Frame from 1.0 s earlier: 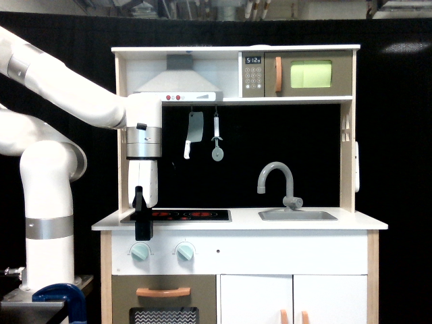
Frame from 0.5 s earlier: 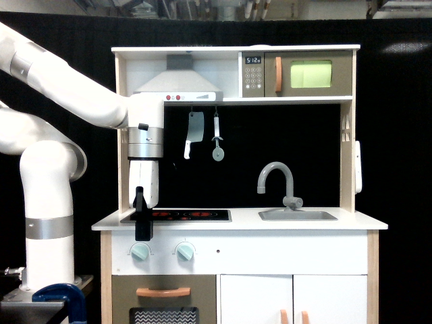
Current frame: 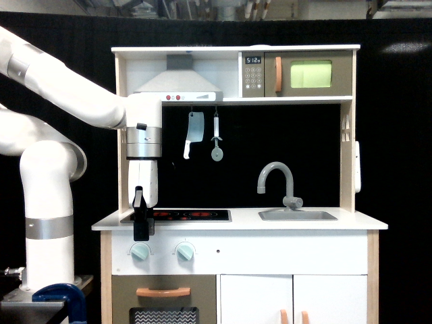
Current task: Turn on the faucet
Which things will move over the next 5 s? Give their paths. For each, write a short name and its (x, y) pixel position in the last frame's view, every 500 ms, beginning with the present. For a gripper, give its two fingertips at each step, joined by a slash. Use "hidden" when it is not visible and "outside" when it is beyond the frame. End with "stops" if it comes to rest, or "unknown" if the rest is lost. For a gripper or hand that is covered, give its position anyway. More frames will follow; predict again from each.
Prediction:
gripper: (148, 231)/(142, 237) (156, 221)/(151, 227) (168, 199)/(179, 203) (174, 184)/(202, 187) (187, 176)/(220, 180) (190, 179)/(224, 181) (188, 183)/(222, 184) (189, 180)/(222, 180) (187, 177)/(219, 176) (193, 177)/(224, 176) (208, 180)/(238, 179)

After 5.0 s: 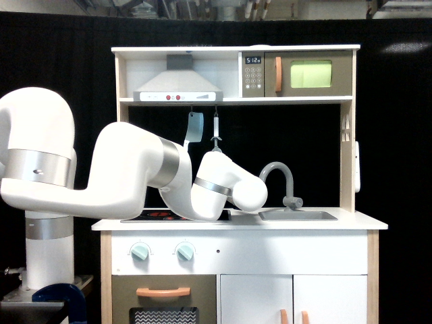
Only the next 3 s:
gray curved faucet: (281, 184) (281, 184) (282, 184) (287, 184) (291, 184) hidden hidden
gripper: (208, 180)/(238, 179) (219, 180)/(248, 179) (229, 181)/(258, 181) (239, 182)/(269, 181) (255, 183)/(286, 183) (270, 183)/(300, 183) (261, 175)/(293, 175)

